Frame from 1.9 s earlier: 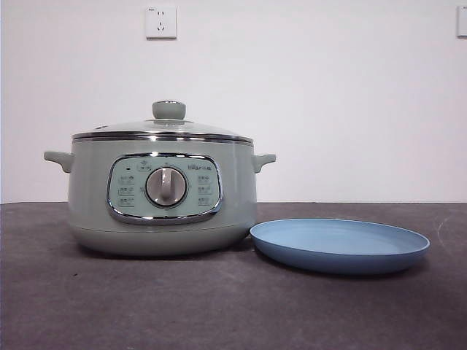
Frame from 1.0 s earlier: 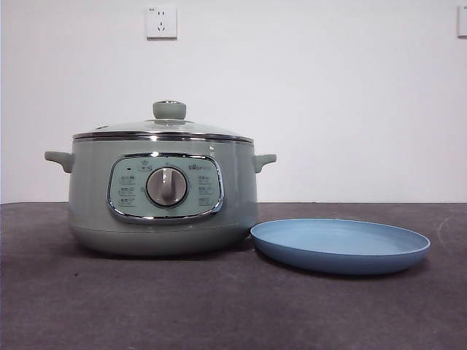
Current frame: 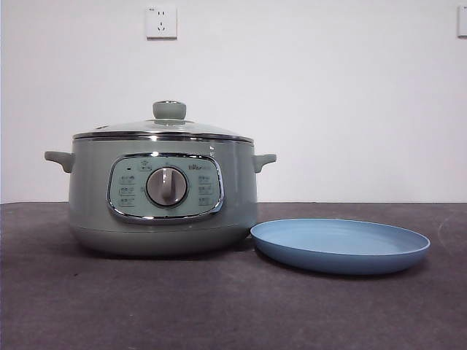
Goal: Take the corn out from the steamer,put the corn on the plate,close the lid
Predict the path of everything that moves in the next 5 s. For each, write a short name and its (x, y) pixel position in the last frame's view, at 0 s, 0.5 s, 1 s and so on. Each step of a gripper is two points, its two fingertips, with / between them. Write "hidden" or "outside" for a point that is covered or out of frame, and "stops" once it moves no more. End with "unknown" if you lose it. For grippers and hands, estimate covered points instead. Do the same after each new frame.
glass lid with knob: (163, 126) (163, 126) (163, 126) (163, 126) (163, 126) (163, 126) (163, 126) (163, 125) (154, 109) (127, 52) hidden
left gripper: outside outside outside (133, 44)/(174, 18) (154, 100)/(196, 90) (152, 118)/(196, 112) (154, 119)/(193, 117) (158, 117)/(191, 118) (148, 99)/(183, 99) (120, 30)/(160, 33) outside

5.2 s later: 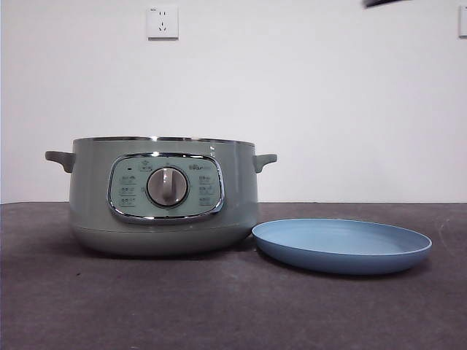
glass lid with knob: hidden hidden hidden hidden hidden hidden hidden hidden (75, 0) (91, 9) (123, 46)
yellow corn cob: hidden hidden hidden hidden hidden hidden (233, 62) (316, 116) (338, 215) (337, 234) (337, 233)
right gripper: (314, 0)/(363, 5) (217, 17)/(274, 62) (146, 68)/(207, 95) (133, 147)/(191, 155) (133, 183)/(182, 188) (141, 179)/(168, 180) (216, 66)/(242, 55) (296, 122)/(323, 108) (317, 216)/(342, 209) (314, 204)/(352, 203) (326, 100)/(390, 117)

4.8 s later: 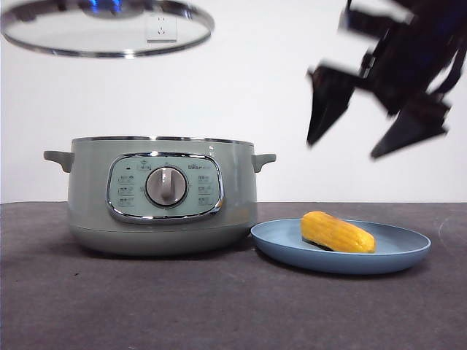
glass lid with knob: (107, 24) (149, 83) (161, 118) (164, 120) (164, 121) (165, 125) stops
left gripper: outside (140, 67)/(175, 66) (155, 107)/(188, 106) (157, 110)/(190, 109) (159, 112)/(192, 113) (161, 116)/(194, 117) (160, 118)/(195, 120) (156, 106)/(198, 103) (122, 55)/(169, 41) outside outside
right gripper: (309, 145)/(372, 157) (353, 24)/(420, 50) (383, 0)/(452, 23) (384, 0)/(452, 24) (384, 0)/(452, 25) (384, 0)/(452, 25) (385, 0)/(453, 26) (389, 0)/(455, 30) (394, 1)/(455, 40) (406, 5)/(452, 48) (426, 21)/(447, 42)

